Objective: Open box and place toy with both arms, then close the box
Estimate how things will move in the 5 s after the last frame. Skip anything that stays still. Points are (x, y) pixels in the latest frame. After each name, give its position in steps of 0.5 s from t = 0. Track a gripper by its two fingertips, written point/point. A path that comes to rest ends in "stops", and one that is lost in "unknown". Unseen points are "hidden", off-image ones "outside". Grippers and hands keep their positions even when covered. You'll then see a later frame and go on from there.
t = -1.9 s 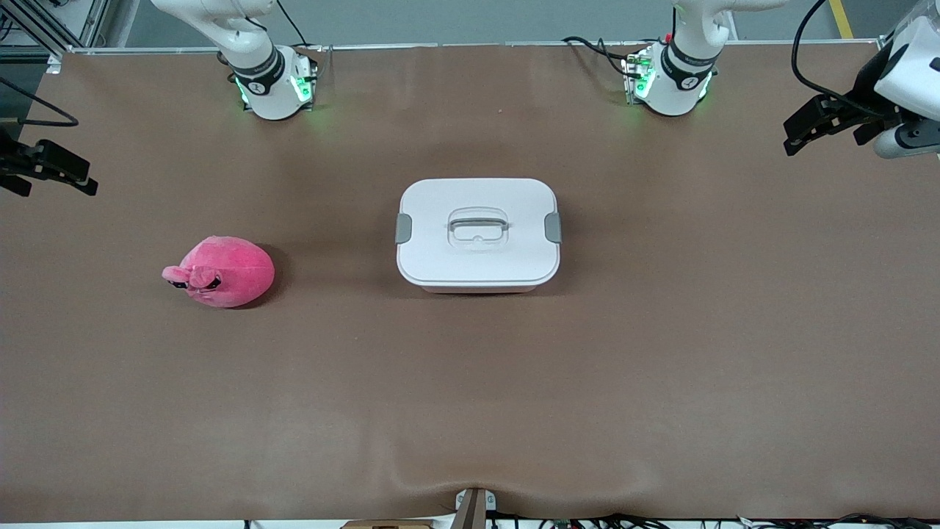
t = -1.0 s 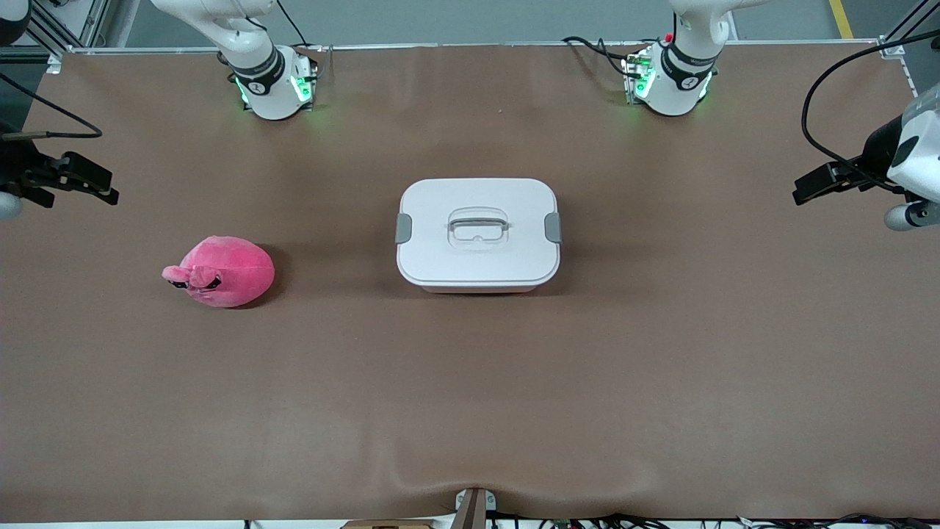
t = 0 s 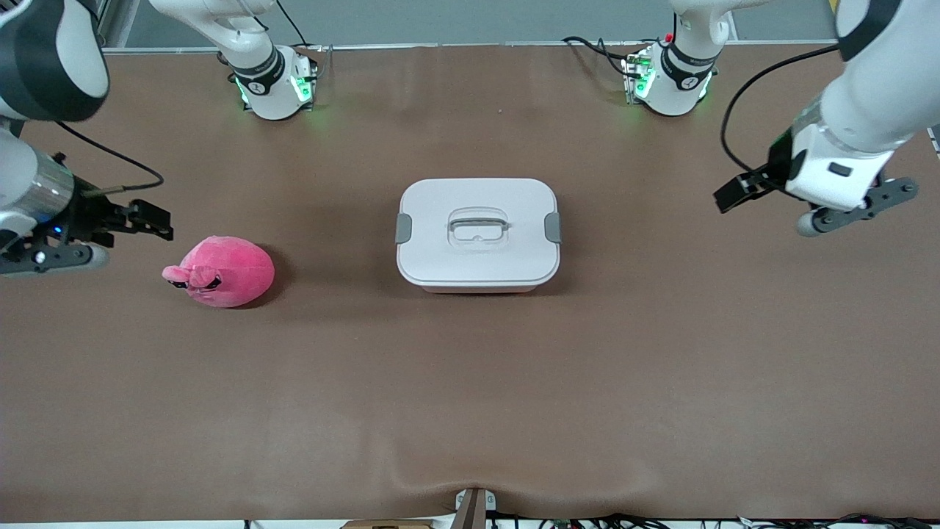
pink plush toy: (222, 272) (222, 272) (222, 272) (222, 272) (222, 272) (226, 278) (221, 271) (221, 271) (236, 265) (283, 258) (348, 237)
white box lid with handle: (477, 232) (477, 232) (477, 232) (477, 232) (477, 232) (477, 232) (489, 233) (511, 235) (564, 243) (647, 260) (708, 267)
robot's left gripper: (719, 208)/(772, 187) (588, 202)/(628, 171) (502, 211)/(525, 179) (475, 220)/(485, 195) (477, 226)/(480, 206) (478, 222)/(478, 219) (479, 227)/(479, 225) (498, 230)/(498, 227) (567, 234)/(568, 231) (661, 258)/(662, 255) (727, 269)/(729, 266)
robot's right gripper: (111, 242)/(166, 236) (145, 268)/(193, 261) (167, 269)/(209, 264) (177, 277)/(207, 274) (189, 277)/(205, 276) (189, 270)/(192, 270) (178, 262)/(181, 262) (182, 261)/(186, 260) (197, 256)/(200, 255) (254, 245)/(257, 243) (333, 207)/(336, 205)

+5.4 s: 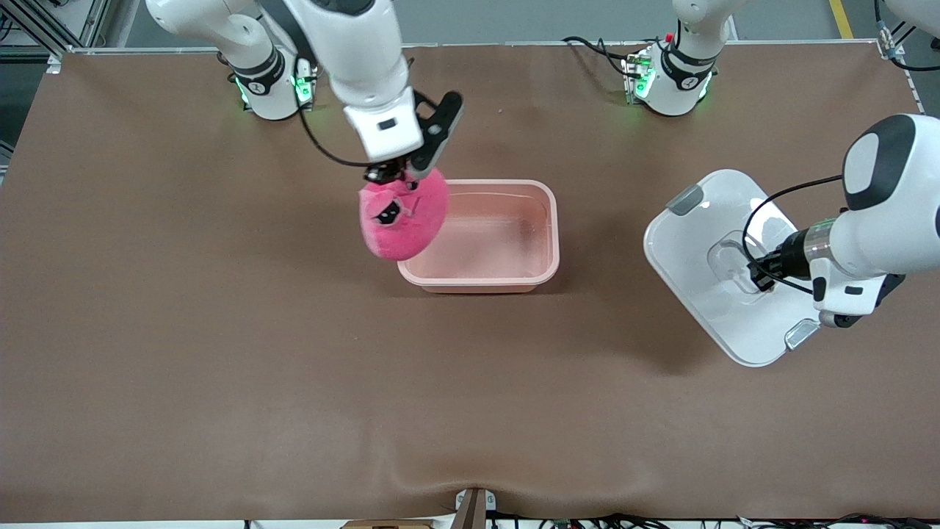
pink plush toy: (404, 215) (416, 219) (428, 224) (440, 229) (454, 236) (474, 240) (493, 240) hidden hidden hidden hidden
white box lid with handle: (737, 267) (738, 265) (738, 262) (739, 259) (736, 257) (718, 251) (670, 242) (600, 234) (529, 227) (492, 225) (486, 229)
robot's left gripper: (753, 269)/(755, 267) (759, 266)/(762, 264) (757, 264)/(760, 262) (757, 262)/(759, 260) (751, 261)/(754, 259) (742, 257)/(744, 255) (684, 242)/(686, 239) (589, 226)/(590, 223) (527, 216)/(527, 213) (491, 219)/(492, 216) (484, 224)/(484, 221)
robot's right gripper: (398, 177)/(399, 174) (451, 179)/(451, 175) (448, 191)/(448, 188) (440, 195)/(440, 192) (438, 201)/(437, 190) (437, 216)/(432, 174) (360, 242)/(372, 194) (263, 249)/(301, 207) (153, 252)/(209, 226) (84, 214)/(143, 215) (59, 204)/(118, 212)

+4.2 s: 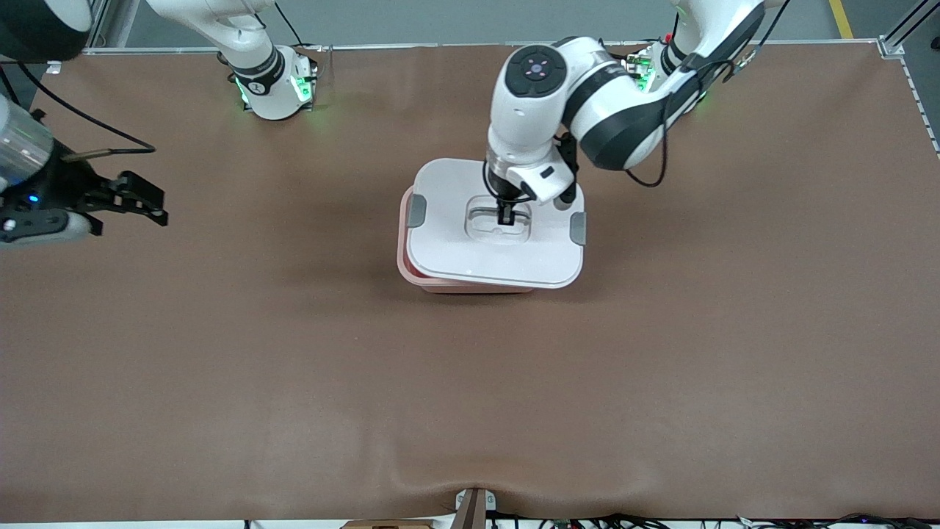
white box lid with handle: (495, 223) (489, 227) (483, 231) stops
robot's left gripper: (502, 215)/(502, 212) (488, 224)/(489, 221) (480, 224)/(481, 221) (478, 225)/(478, 222) (478, 225)/(478, 223) (476, 224)/(476, 221) (479, 226)/(479, 223) (478, 226)/(478, 223) (479, 225)/(479, 222) (483, 244)/(485, 220) (543, 261)/(556, 217)
robot's right gripper: (104, 232)/(164, 222) (70, 209)/(127, 215) (61, 204)/(120, 212) (58, 215)/(119, 216) (46, 216)/(104, 216) (30, 208)/(92, 210) (19, 207)/(82, 209) stops

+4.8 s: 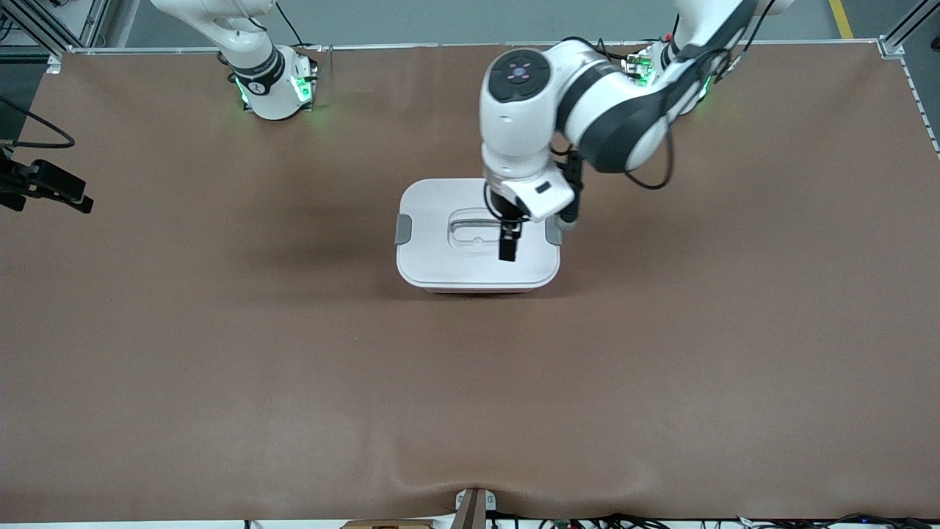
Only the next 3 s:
robot's left gripper: (508, 257)/(515, 215) (609, 270)/(634, 227) (684, 265)/(728, 233) (757, 208)/(819, 191) (788, 162)/(851, 148) (792, 146)/(851, 135) (793, 152)/(853, 142)

